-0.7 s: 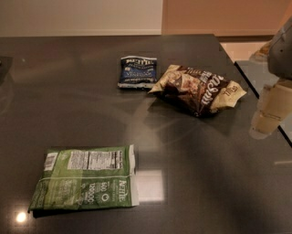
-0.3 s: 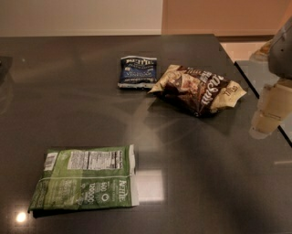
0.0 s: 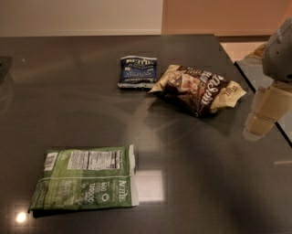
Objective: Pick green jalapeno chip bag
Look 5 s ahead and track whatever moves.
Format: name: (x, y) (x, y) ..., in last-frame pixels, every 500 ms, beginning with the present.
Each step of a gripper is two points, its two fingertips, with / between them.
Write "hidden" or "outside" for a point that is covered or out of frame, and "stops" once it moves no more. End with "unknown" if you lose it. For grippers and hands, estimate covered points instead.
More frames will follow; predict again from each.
green jalapeno chip bag: (86, 179) (86, 179) (86, 179) (86, 179) (86, 179) (86, 179) (86, 179) (86, 179) (86, 179) (84, 178) (86, 171)
robot gripper: (249, 138)/(243, 60) (211, 152)/(202, 76) (188, 162)/(174, 87) (168, 173)/(147, 99) (150, 184)/(120, 112) (137, 192)/(100, 124) (129, 197)/(90, 131) (124, 198)/(83, 136) (118, 196)/(84, 144) (109, 190)/(87, 154) (100, 173)/(95, 161)

